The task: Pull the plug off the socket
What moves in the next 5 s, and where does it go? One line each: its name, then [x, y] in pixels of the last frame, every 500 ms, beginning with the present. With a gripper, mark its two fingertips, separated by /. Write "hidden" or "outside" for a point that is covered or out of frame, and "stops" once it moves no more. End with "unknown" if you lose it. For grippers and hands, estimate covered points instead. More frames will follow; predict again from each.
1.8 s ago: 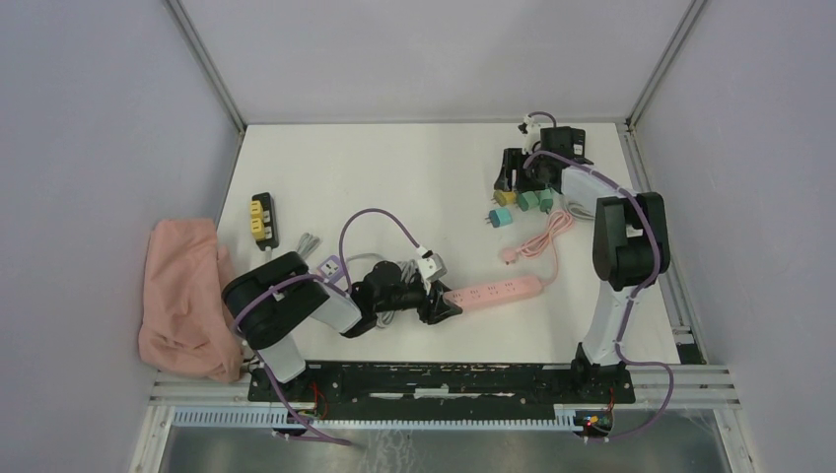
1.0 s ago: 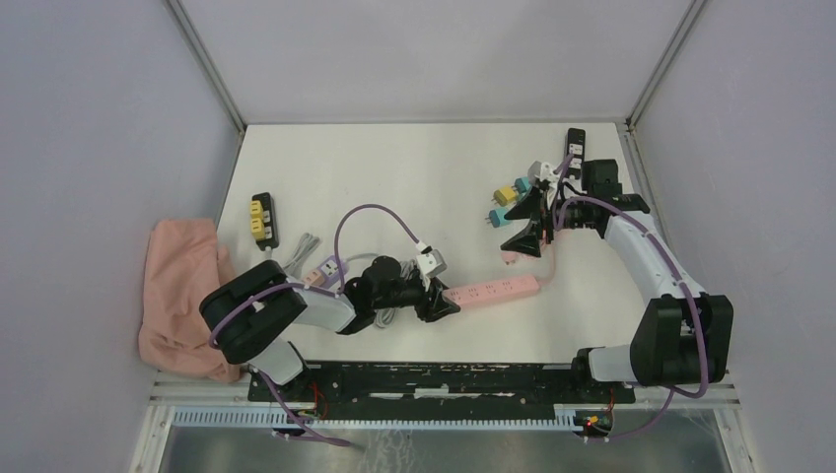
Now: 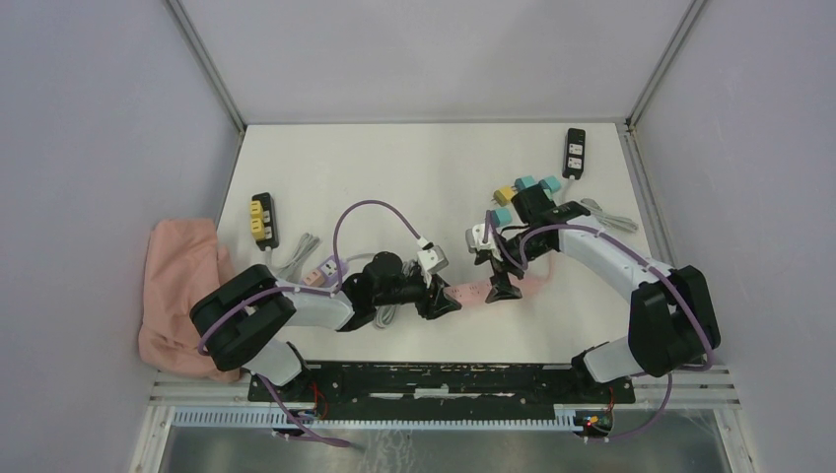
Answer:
pink power strip: [492, 293] [492, 293] [492, 292] [495, 288] [498, 283] [509, 271] [509, 247] [501, 208] [493, 175] [484, 180] [460, 170]
robot's left gripper: [454, 290]/[461, 305] [454, 290]/[461, 304] [454, 290]/[461, 304] [454, 288]/[461, 302] [449, 272]/[462, 294] [427, 253]/[447, 278] [413, 252]/[437, 275] [407, 253]/[432, 275] [403, 255]/[430, 276] stops
robot's right gripper: [485, 300]/[475, 265] [480, 301]/[471, 266] [479, 301]/[471, 267] [475, 303]/[469, 286] [475, 298]/[469, 282] [486, 281]/[484, 265] [484, 251]/[488, 237] [476, 183]/[484, 169] [471, 170]/[482, 159] [466, 173]/[478, 164] [447, 156]/[460, 148]

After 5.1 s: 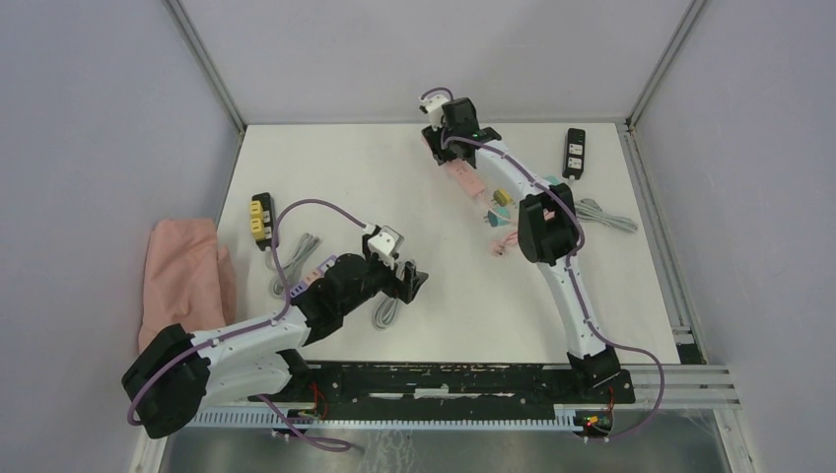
purple power strip: [313, 278] [313, 278] hidden hidden hidden hidden [414, 282] hidden hidden [452, 274] [452, 274]
pink plug: [313, 278] [313, 278] hidden hidden hidden hidden hidden hidden hidden hidden [451, 272]
robot's left gripper: [399, 255]/[426, 273] [398, 256]/[426, 271] [394, 259]/[423, 270] [390, 270]/[421, 273] [380, 287]/[406, 287] [402, 302]/[408, 302] [469, 305]/[475, 307] [527, 309]/[542, 317] [517, 291]/[530, 308] [461, 255]/[482, 284] [408, 239]/[434, 262]
robot's right gripper: [437, 155]/[450, 147] [429, 171]/[453, 157] [457, 163]/[483, 142] [503, 228]/[523, 206] [506, 226]/[524, 206] [506, 230]/[523, 211] [510, 227]/[529, 210] [528, 217]/[552, 205] [527, 215]/[550, 203] [522, 218]/[541, 203] [513, 232]/[526, 210]

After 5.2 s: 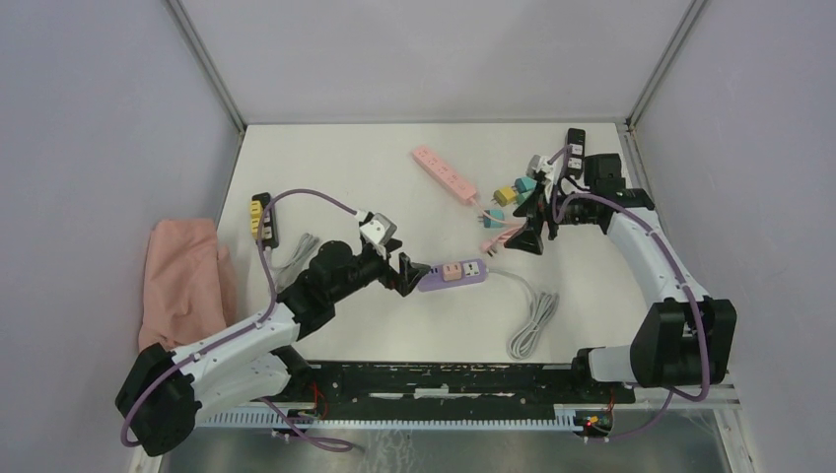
purple power strip: [452, 274] [452, 274] [452, 274] [452, 276] [462, 286] [464, 294] stops
pink plug: [451, 272] hidden hidden [452, 274] [462, 282] [465, 290] stops
robot's left gripper: [403, 243]/[429, 265] [395, 256]/[419, 281] [400, 259]/[422, 286] [408, 268]/[427, 296] [421, 284]/[435, 317] [428, 286]/[441, 321] [434, 288]/[446, 323] [434, 285]/[447, 319] [443, 285]/[454, 311] stops
robot's right gripper: [505, 242]/[514, 214] [473, 277]/[462, 241] [454, 291]/[446, 259] [449, 278]/[447, 268] [464, 285]/[461, 276] [469, 294]/[464, 284] stops

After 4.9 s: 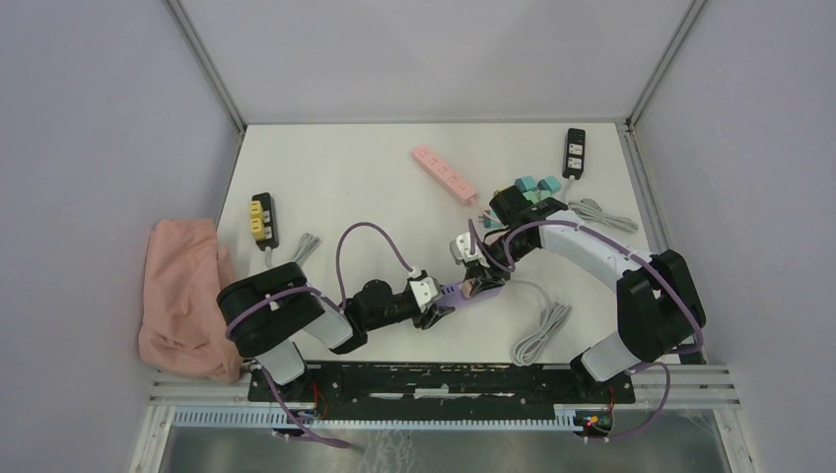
pink plug: [468, 287] [465, 290] [462, 294] [473, 275] hidden [511, 209] [510, 209] hidden [509, 209] hidden [509, 209]
robot's right gripper: [470, 293]/[465, 283] [467, 294]/[463, 285] [462, 301]/[457, 292] [472, 285]/[468, 275] [507, 217]/[513, 214] [509, 196]/[525, 197] [505, 202]/[519, 189] [495, 269]/[489, 235] [484, 293]/[471, 257] [470, 308]/[454, 276] [462, 300]/[453, 281]

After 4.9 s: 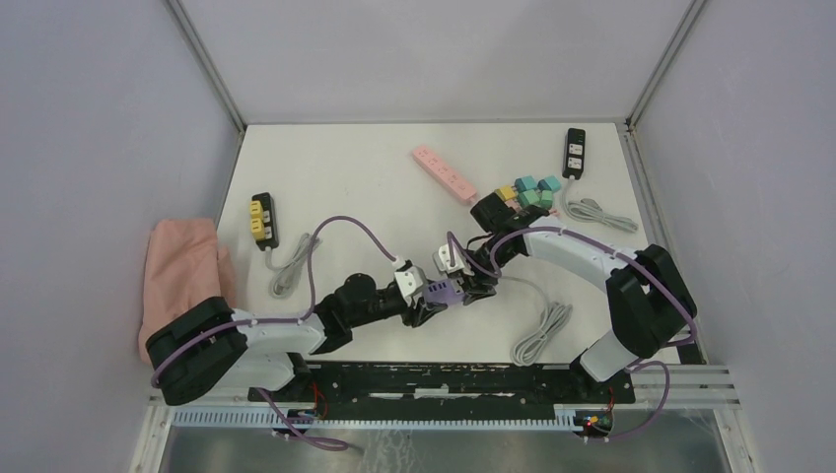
purple power strip: [455, 290] [439, 240] [411, 189] [410, 189] [410, 192] stops
black power strip with yellow plugs: [264, 221] [264, 221] [264, 221] [264, 221] [264, 221] [264, 221] [264, 221] [264, 222] [303, 252] [364, 282] [392, 291]
robot's left gripper: [438, 285]/[447, 304] [393, 230]/[423, 257] [362, 244]/[396, 262] [366, 249]/[400, 266] [355, 249]/[389, 255] [329, 211]/[360, 212] [297, 242]/[324, 253] [305, 254]/[309, 255] [368, 254]/[370, 255] [431, 270]/[433, 269] [472, 276]/[490, 271]
robot's right gripper: [463, 302]/[454, 283] [444, 259]/[442, 242] [401, 194]/[414, 184] [402, 195]/[418, 187] [401, 185]/[424, 174] [469, 212]/[478, 198] [486, 215]/[490, 203] [487, 216]/[490, 205] [489, 215]/[492, 204] [491, 215]/[495, 203] [499, 215]/[503, 205]

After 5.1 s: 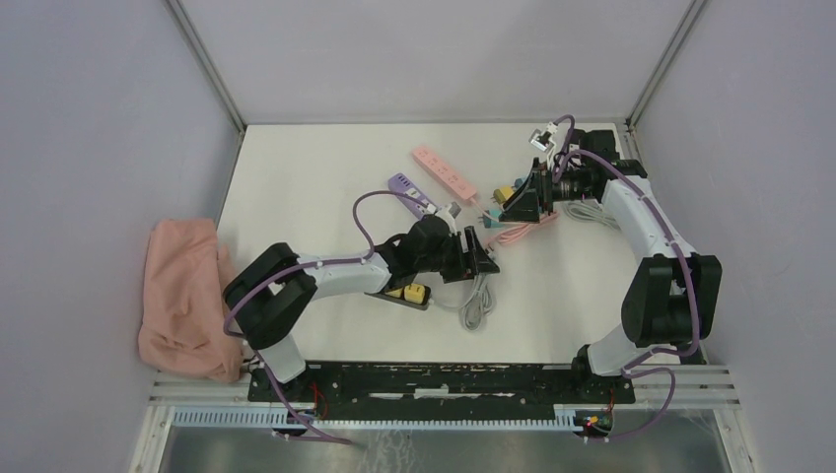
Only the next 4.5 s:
black power strip with yellow plugs: [397, 293] [397, 293] [397, 293] [397, 293] [397, 293] [397, 293] [403, 296] [448, 299] [465, 306] [465, 307]
robot's left gripper: [477, 275]/[498, 270] [477, 266]/[494, 276] [445, 251]/[467, 275] [385, 236]/[414, 257] [352, 237]/[384, 242] [346, 257]/[372, 253] [347, 259]/[374, 255] [387, 260]/[409, 272] [424, 287]/[437, 322] [442, 294]/[450, 327]
robot's right gripper: [500, 216]/[504, 205] [502, 223]/[506, 209] [505, 236]/[506, 216] [498, 257]/[492, 231] [440, 290]/[435, 260] [409, 301]/[413, 273] [413, 297]/[414, 289] [472, 298]/[470, 290] [486, 302]/[482, 294] [485, 303]/[481, 295]

